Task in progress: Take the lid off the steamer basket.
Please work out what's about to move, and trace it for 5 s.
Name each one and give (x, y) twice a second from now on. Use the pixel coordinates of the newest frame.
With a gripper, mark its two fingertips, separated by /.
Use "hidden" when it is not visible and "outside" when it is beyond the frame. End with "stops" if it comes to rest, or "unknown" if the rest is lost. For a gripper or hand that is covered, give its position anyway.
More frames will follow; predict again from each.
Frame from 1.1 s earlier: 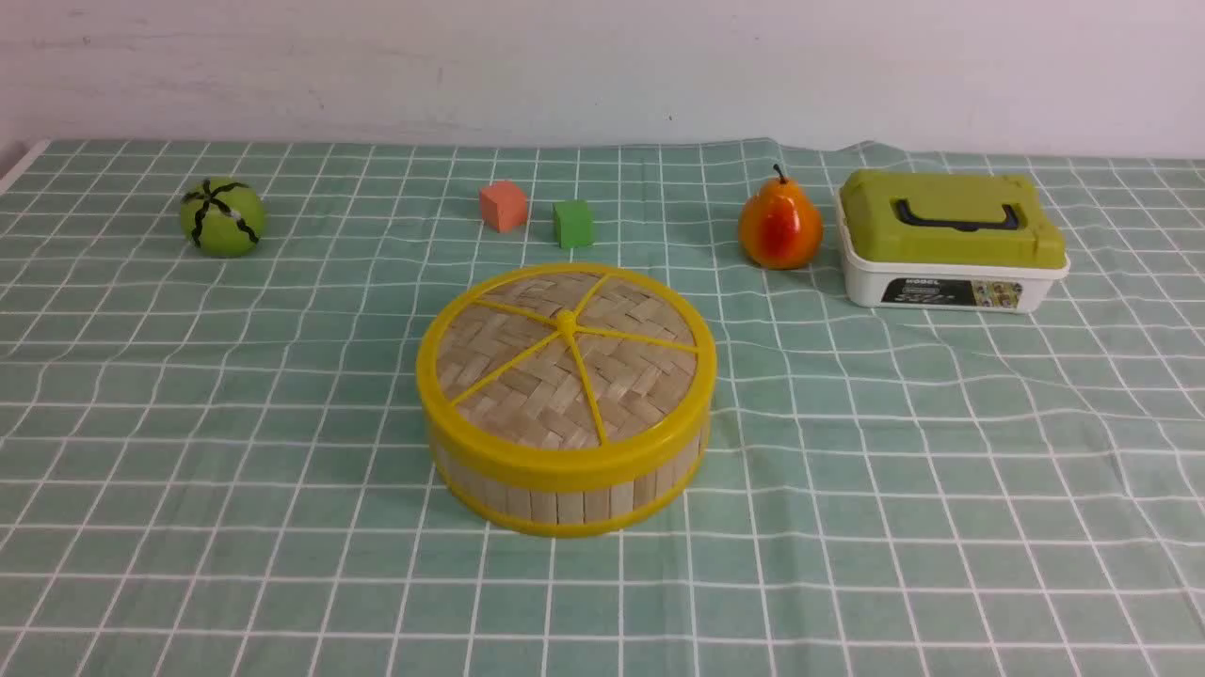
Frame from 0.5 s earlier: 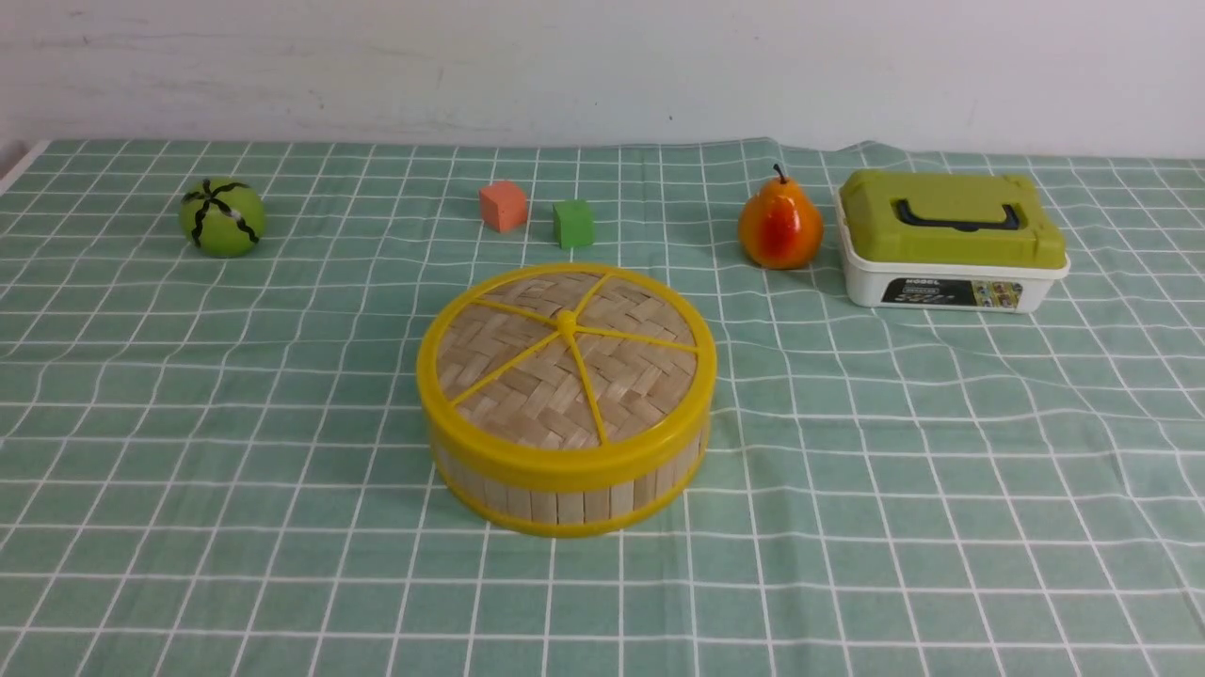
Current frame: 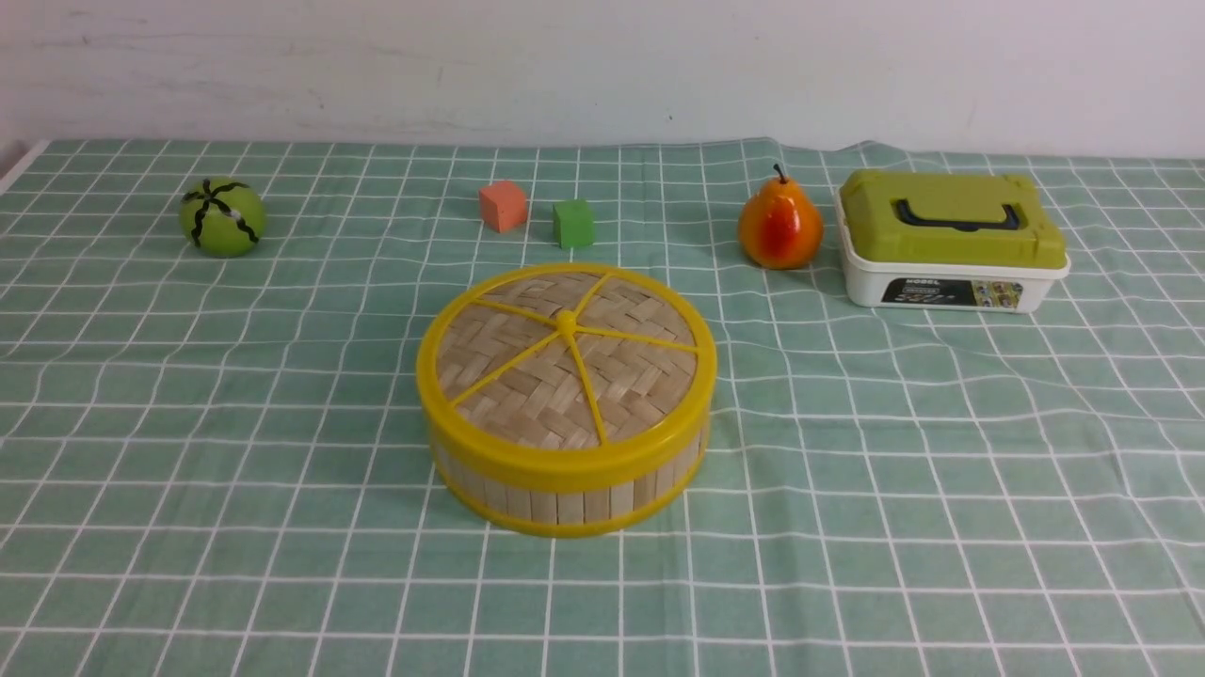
yellow-rimmed woven steamer lid: (567, 372) (567, 372) (567, 372) (567, 372) (567, 372) (567, 372) (567, 372) (567, 372) (567, 372) (561, 358) (501, 252)
robot's left gripper: outside outside outside outside (253, 595)/(253, 595) (443, 391)/(443, 391) (515, 294)/(557, 290) (543, 303)/(602, 304) (545, 325)/(584, 330) (553, 325)/(571, 327) (505, 165)/(523, 169)

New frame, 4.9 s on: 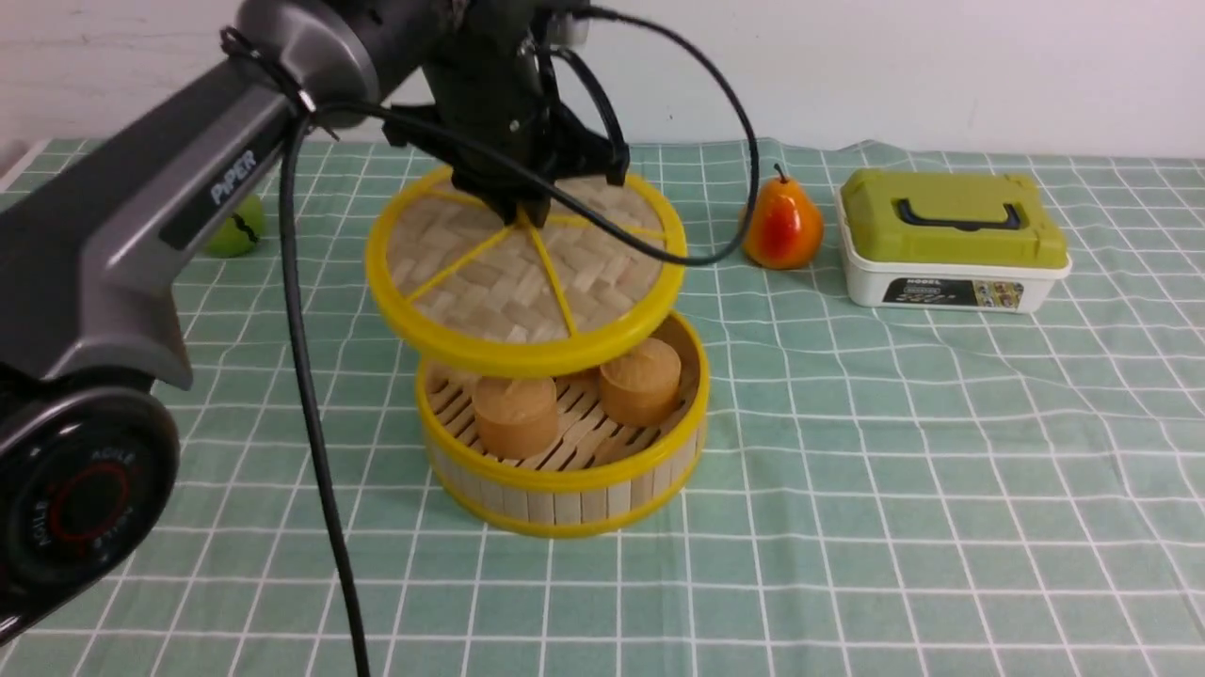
yellow-rimmed woven steamer lid: (525, 267) (363, 214) (285, 400) (256, 472) stops
robot's left gripper: (515, 196)/(534, 199) (293, 151)/(315, 154) (216, 411)/(236, 410) (226, 408)/(272, 404) (235, 265)/(235, 265) (201, 440)/(201, 440) (51, 620)/(51, 620) (88, 661)/(88, 661) outside outside outside

